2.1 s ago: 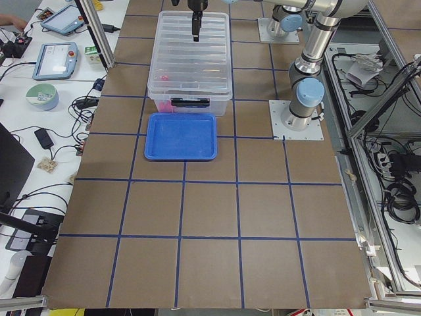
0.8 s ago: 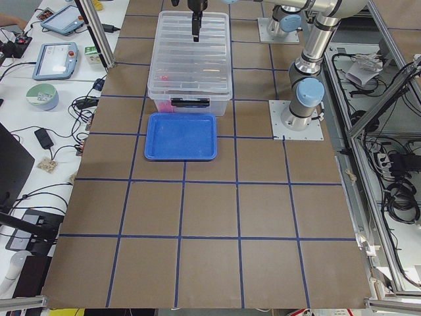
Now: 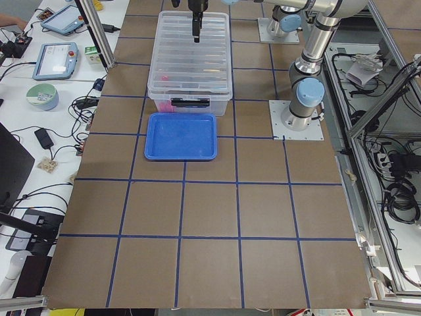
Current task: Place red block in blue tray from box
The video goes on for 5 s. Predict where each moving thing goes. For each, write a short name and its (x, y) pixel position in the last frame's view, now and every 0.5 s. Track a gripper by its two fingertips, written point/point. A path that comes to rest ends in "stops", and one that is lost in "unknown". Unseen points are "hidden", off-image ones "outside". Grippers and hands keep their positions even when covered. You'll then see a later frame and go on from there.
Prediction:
clear plastic box lid: (191, 55) (192, 49) (192, 43) (192, 38) (192, 35) (193, 31) stops
robot's left gripper: (197, 43)/(199, 30) (197, 43)/(199, 30) (197, 42)/(199, 29) (197, 42)/(199, 29) (196, 46)/(198, 32) (194, 59)/(193, 46) (198, 78)/(193, 66) (202, 88)/(196, 76) (205, 92)/(198, 81) (207, 97)/(201, 86) (208, 101)/(202, 90)
robot's right gripper: (196, 15)/(196, 6) (196, 17)/(196, 8) (194, 12)/(196, 1) (195, 4)/outside outside outside outside outside outside stops

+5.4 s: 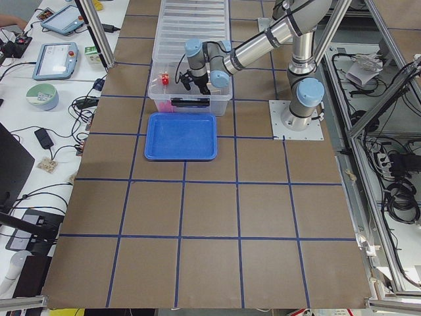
clear plastic box lid: (193, 30) (193, 30) (193, 30) (193, 30) (193, 30) (193, 30) (193, 30) (193, 32) (192, 36) (192, 40) (192, 47)
red block: hidden hidden hidden (195, 83) (192, 73) (192, 94) (193, 115) (192, 126) (192, 130) (192, 133) (191, 135)
robot's left gripper: (209, 103)/(203, 93) (208, 104)/(203, 96) (204, 100)/(201, 96) (197, 86)/(195, 82) (194, 76)/(193, 71) (193, 90)/(193, 84) (193, 120)/(194, 114) (192, 132)/(193, 126) (193, 134)/(194, 128) (191, 138)/(193, 126) (189, 127)/(191, 111)
robot's right gripper: outside outside outside outside outside outside outside outside outside (199, 2)/outside (198, 9)/(199, 1)

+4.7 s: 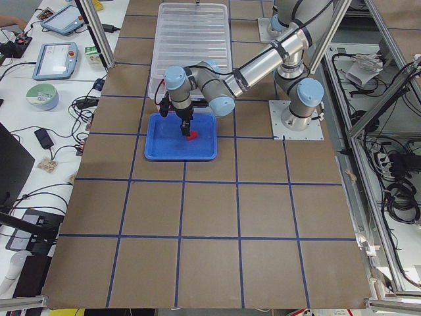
clear plastic box lid: (192, 41) (191, 52) stops
robot's left gripper: (189, 135)/(191, 120) (189, 115)/(191, 100) (191, 90)/(193, 77) (195, 69)/(197, 57) (198, 59)/(200, 46) (199, 54)/(202, 41) (199, 53)/(202, 40) stops
robot's right gripper: (199, 5)/outside (198, 11)/(199, 3) (193, 3)/outside outside outside outside stops

